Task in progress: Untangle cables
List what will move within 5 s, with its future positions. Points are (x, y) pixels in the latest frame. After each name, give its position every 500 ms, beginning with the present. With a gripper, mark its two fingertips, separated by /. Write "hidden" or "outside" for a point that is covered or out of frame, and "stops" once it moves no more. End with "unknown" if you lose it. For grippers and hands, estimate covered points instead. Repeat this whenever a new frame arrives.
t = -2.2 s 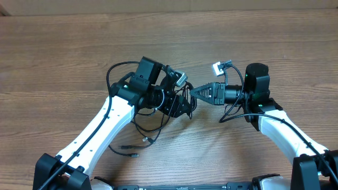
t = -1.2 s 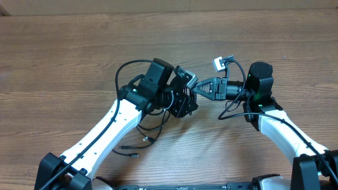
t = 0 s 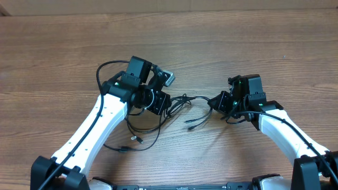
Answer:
black cable with white tag: (161, 116) (163, 115) (165, 113) (166, 113) (166, 113) (169, 114) (176, 115) (166, 98) (140, 55) (153, 53) (163, 54)
long black cable: (155, 122) (156, 122) (157, 122) (158, 122) (159, 122) (162, 122) (169, 121) (159, 112) (133, 90) (136, 95) (142, 104)
short black USB cable: (165, 117) (166, 116) (168, 116) (169, 116) (169, 116) (173, 116) (181, 117) (169, 106) (138, 79) (155, 88) (176, 98)
robot's left gripper: (170, 104)/(170, 104) (173, 102)/(173, 102) (183, 105)/(183, 105) (188, 104)/(188, 104) (190, 104)/(190, 104) (185, 106)/(185, 106) (178, 105)/(178, 105) (172, 88)/(173, 88) (161, 7)/(161, 7) (166, 20)/(166, 20) (159, 29)/(159, 29)
robot's right gripper: (211, 102)/(212, 103) (202, 98)/(206, 99) (195, 100)/(198, 101) (194, 102)/(196, 102) (194, 103)/(195, 103) (216, 115)/(216, 115) (241, 115)/(244, 116) (237, 111)/(253, 121) (242, 110)/(257, 123) stops

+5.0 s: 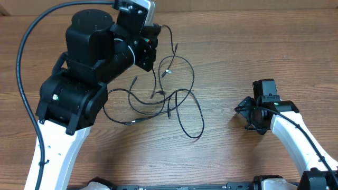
black cable with white tag: (163, 54) (147, 34) hidden (50, 82) (45, 92) (39, 102) (37, 108) (37, 111) stops
long black cable: (142, 104) (140, 104) (139, 104) (139, 104) (139, 104) (139, 104) (139, 104) (139, 104) (139, 104) (145, 98) (155, 88)
robot's left gripper: (159, 29)/(159, 29) (42, 1)/(42, 1) outside (31, 55)/(31, 55) (11, 68)/(12, 67) (6, 80)/(22, 61) (40, 70)/(59, 49) (98, 57)/(124, 50) (154, 82)/(176, 80) (175, 97)/(190, 97) (184, 97)/(184, 97)

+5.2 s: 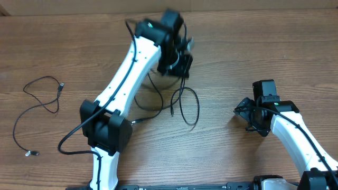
long black cable: (160, 84) (172, 37) (90, 42) (80, 55) (45, 70) (27, 85) (34, 101) (42, 117) (46, 127) stops
short black USB cable: (170, 96) (165, 82) (159, 82) stops
robot's left gripper: (188, 77)/(188, 77) (168, 9)/(168, 9) outside (72, 8)/(72, 8) (28, 13)/(29, 13) outside (23, 102)/(23, 102) (19, 111)/(38, 88) (33, 100)/(51, 77) (92, 71)/(115, 62) (138, 66)/(161, 70)
robot's right gripper: (240, 111)/(258, 126) (240, 111)/(258, 126) (240, 111)/(258, 126) (210, 105)/(226, 109) (213, 111)/(230, 115) stops

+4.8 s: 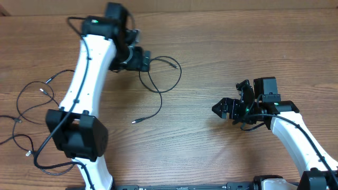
short black USB cable: (159, 83) (159, 83) (159, 83) (159, 83) (159, 83) (159, 83) (159, 83) (159, 83) (159, 83) (159, 83) (154, 89)
robot's left gripper: (126, 68)/(149, 69) (141, 69)/(167, 66) (143, 81)/(166, 70) (141, 91)/(162, 80) (140, 95)/(160, 85) (142, 94)/(162, 85) (143, 93)/(162, 84) (143, 93)/(163, 85) (142, 93)/(162, 84) (146, 94)/(157, 89) (148, 94)/(148, 94)

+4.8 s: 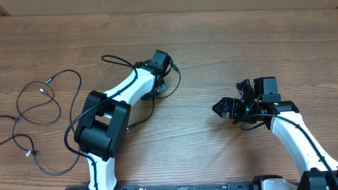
short black USB cable: (156, 88) (151, 89) (147, 90) (89, 107) (68, 127) (66, 132) (61, 136) stops
robot's left gripper: (151, 92)/(151, 92) (138, 86)/(138, 86) (128, 80)/(128, 80) (52, 77)/(53, 77) (13, 111)/(27, 82) (53, 99)/(75, 76) (82, 129)/(105, 112) (110, 129)/(133, 117) (118, 136)/(135, 127) (117, 133)/(128, 128) (123, 131)/(123, 131)

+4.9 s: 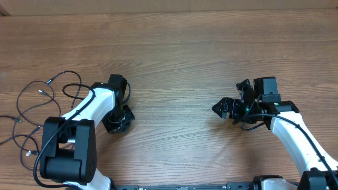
short black USB cable: (61, 136) (55, 129) (49, 114) (46, 118) stops
robot's left gripper: (121, 132)/(124, 130) (105, 112)/(105, 112) (36, 104)/(54, 80) (82, 87)/(107, 73) (91, 107)/(121, 101) (90, 121)/(120, 111) (80, 133)/(110, 123) (80, 135)/(110, 125) stops
robot's right gripper: (215, 109)/(233, 112) (215, 109)/(233, 113) (214, 108)/(232, 111) (211, 100)/(231, 103) (222, 97)/(246, 101) (232, 103)/(258, 105) (237, 117)/(264, 116) (237, 118)/(264, 117) (246, 116)/(277, 110) (241, 109)/(270, 102) (237, 107)/(265, 100)

